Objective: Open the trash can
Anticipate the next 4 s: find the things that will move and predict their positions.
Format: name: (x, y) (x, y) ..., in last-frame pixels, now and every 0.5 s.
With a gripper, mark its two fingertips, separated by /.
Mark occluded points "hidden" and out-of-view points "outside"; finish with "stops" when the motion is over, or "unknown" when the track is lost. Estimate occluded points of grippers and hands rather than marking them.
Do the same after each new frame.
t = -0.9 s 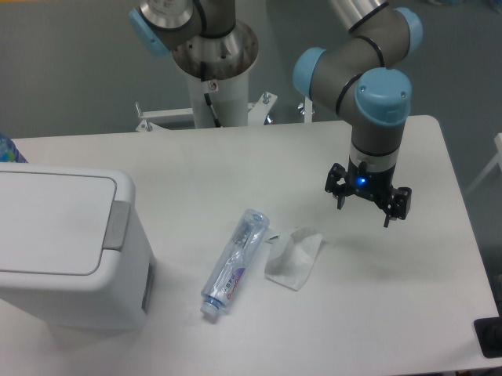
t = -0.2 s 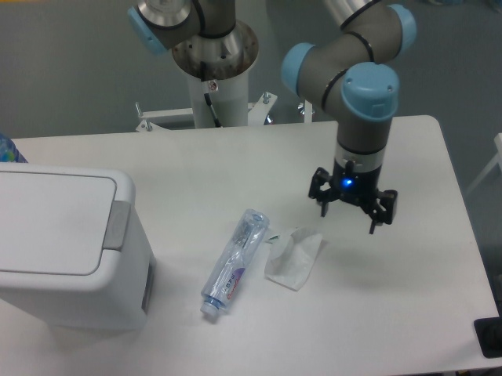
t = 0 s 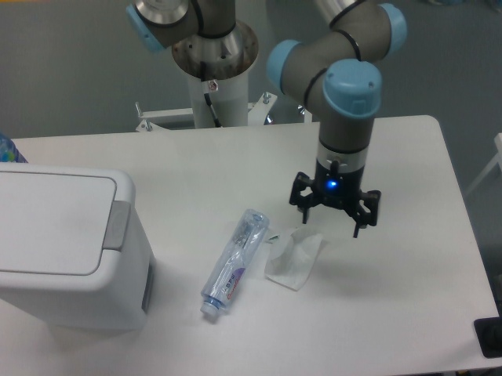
gripper: (357, 234)/(311, 222) (307, 239)/(254, 230) (245, 249)/(186, 240) (206, 241)/(145, 229) (184, 243)/(123, 228) (184, 245)/(124, 231) (186, 248)/(127, 234) (186, 248)/(127, 234) (246, 249)/(189, 238)

